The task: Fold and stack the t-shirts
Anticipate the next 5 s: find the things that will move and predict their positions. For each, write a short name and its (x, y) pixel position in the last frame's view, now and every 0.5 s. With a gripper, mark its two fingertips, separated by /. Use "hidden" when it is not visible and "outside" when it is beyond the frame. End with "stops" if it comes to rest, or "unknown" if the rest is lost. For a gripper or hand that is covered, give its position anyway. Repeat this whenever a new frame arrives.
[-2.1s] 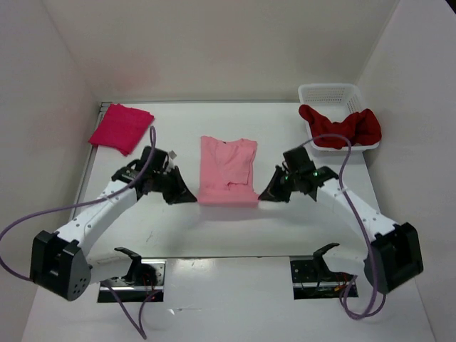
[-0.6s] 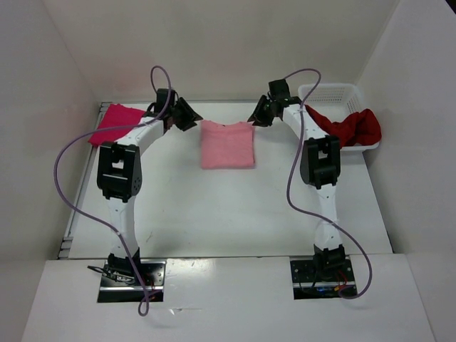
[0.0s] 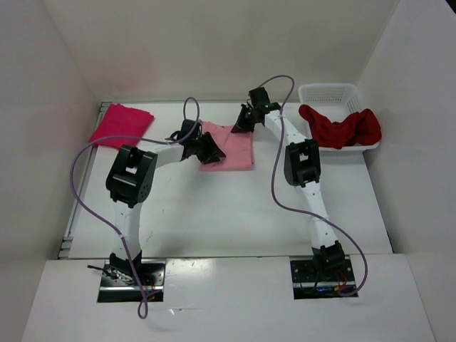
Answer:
light pink t-shirt: (227, 148) (226, 159) (225, 158) (225, 158) (225, 158) (231, 153) (195, 104) (138, 129) stops
robot's left gripper: (220, 160)/(225, 156) (220, 167)/(227, 161) (206, 147)/(209, 143) (194, 144)/(202, 135) (192, 164)/(203, 156) (219, 157)/(219, 157) (183, 92)/(183, 92) (117, 157)/(123, 137) (168, 146)/(171, 142) (231, 184)/(231, 184) (232, 187)/(233, 187)
robot's right gripper: (232, 132)/(232, 132) (232, 130)/(232, 130) (238, 104)/(238, 104) (247, 135)/(247, 135) (253, 159)/(260, 162) (256, 157)/(263, 160) (261, 153)/(268, 157) (259, 157)/(265, 160) (267, 157)/(267, 157) (311, 113)/(311, 113) (335, 118)/(346, 126)

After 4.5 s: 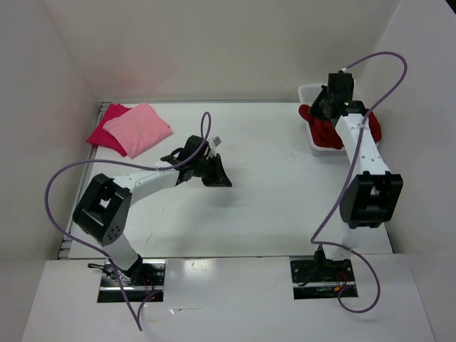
dark red t-shirt: (343, 129) (343, 129) (343, 129) (329, 119) (260, 89) (241, 194) (240, 196) (239, 197) (239, 197) (234, 193) (227, 179)
robot's left gripper: (231, 184)/(231, 184) (232, 187)/(233, 187) (232, 188)/(234, 187) (223, 179)/(229, 177) (193, 153)/(201, 145) (160, 158)/(167, 149) (211, 171)/(224, 171) (217, 172)/(232, 176) (218, 184)/(226, 186) (215, 174)/(215, 174) (172, 149)/(172, 149)
robot's right gripper: (311, 113)/(311, 113) (335, 118)/(346, 127) (333, 135)/(340, 140) (333, 94)/(333, 94) (304, 22)/(304, 22) (251, 128)/(254, 131) (264, 154)/(264, 154) (274, 194)/(283, 202) (278, 198)/(289, 209) (281, 204)/(281, 204) (279, 94)/(279, 94)

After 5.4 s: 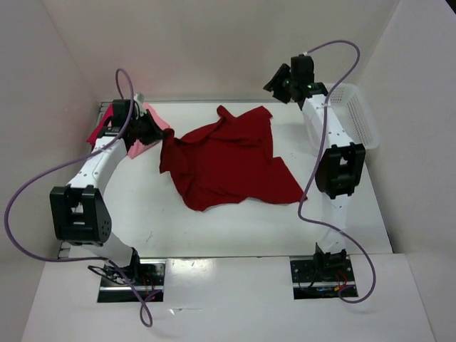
dark red t-shirt: (229, 162) (229, 161) (229, 161) (229, 161) (228, 161) (228, 161) (228, 161) (224, 161) (220, 160) (216, 160) (211, 161)
robot's left gripper: (167, 135)/(167, 135) (163, 140)/(177, 132) (167, 180)/(179, 173) (164, 182)/(175, 173) (159, 182)/(161, 175) (161, 175)/(161, 174) (156, 170)/(156, 170) (135, 155)/(135, 155) (113, 148)/(113, 148) (142, 146)/(142, 146) (143, 143)/(143, 143)
robot's right gripper: (265, 88)/(273, 94) (276, 156)/(281, 159) (289, 170)/(299, 177) (290, 175)/(293, 177) (289, 171)/(291, 172) (287, 169)/(290, 171) (288, 168)/(291, 170) (298, 181)/(303, 185) (297, 189)/(304, 195) (275, 187)/(275, 187) (232, 215)/(243, 216)

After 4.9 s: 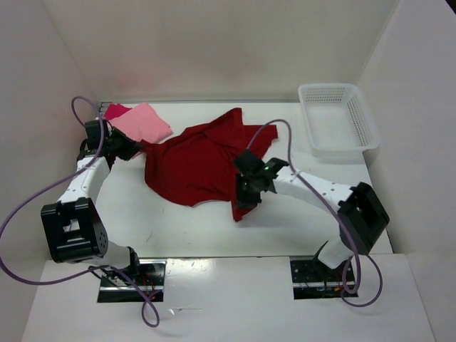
dark red t-shirt: (212, 161) (211, 162) (211, 162) (210, 163) (211, 171) (218, 168) (220, 121) (204, 130) (189, 124) (182, 118) (202, 154)
robot's left gripper: (143, 145)/(143, 145) (144, 142)/(144, 142) (149, 149)/(149, 149) (149, 149)/(149, 149) (140, 113)/(140, 113) (142, 107)/(142, 107) (130, 79)/(130, 79) (105, 50)/(105, 50) (106, 52)/(106, 52) (118, 0)/(118, 0) (202, 34)/(202, 34)
robot's right gripper: (236, 206)/(240, 207) (260, 184)/(260, 184) (243, 179)/(253, 181) (241, 179)/(241, 179) (257, 189)/(257, 189) (251, 203)/(251, 203) (261, 77)/(261, 77) (278, 80)/(278, 80) (234, 93)/(234, 93) (208, 165)/(208, 165) (276, 149)/(277, 150)

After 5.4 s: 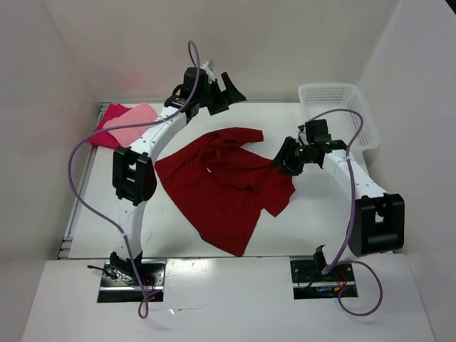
dark red t-shirt: (224, 185) (224, 185) (225, 185) (225, 184) (225, 162) (226, 157) stops
robot's left gripper: (229, 107)/(244, 98) (173, 165)/(181, 159) (170, 199)/(181, 187) (179, 186)/(179, 186) (181, 124)/(181, 124) (166, 149)/(172, 144) (174, 193)/(175, 191) (176, 196)/(180, 191) (181, 203)/(189, 194) (185, 195)/(192, 189) (171, 197)/(181, 186)
robot's right gripper: (269, 167)/(276, 171) (232, 183)/(242, 182) (217, 183)/(229, 180) (222, 175)/(222, 175) (280, 138)/(280, 138) (275, 144)/(275, 144) (245, 181)/(245, 181) (228, 199)/(228, 199) (222, 181)/(222, 181) (220, 182)/(221, 182) (226, 173)/(227, 173)

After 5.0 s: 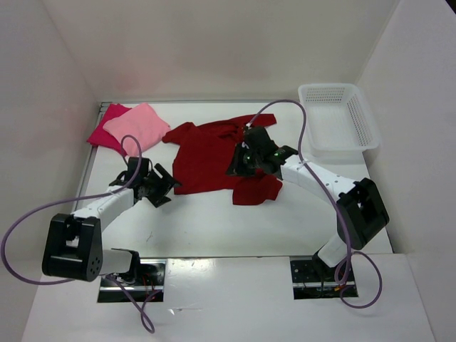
dark red t-shirt: (226, 157) (226, 157) (225, 157) (225, 157) (226, 154) (227, 150) (228, 147) (224, 130) (219, 136) (218, 143) (224, 67)
robot's left gripper: (171, 198)/(181, 185) (176, 198)/(179, 193) (177, 190)/(178, 190) (174, 185)/(174, 185) (174, 186)/(174, 186) (175, 186)/(175, 186) (175, 152)/(175, 152) (98, 70)/(98, 70) (95, 62)/(95, 62) (143, 85)/(143, 85) (109, 39)/(109, 39)
robot's right gripper: (226, 173)/(228, 174) (230, 176)/(233, 176) (233, 182)/(239, 182) (237, 204)/(239, 203) (228, 201)/(235, 200) (230, 200)/(233, 200) (235, 165)/(235, 165) (340, 53)/(340, 53) (318, 29)/(318, 29) (281, 62)/(281, 62) outside

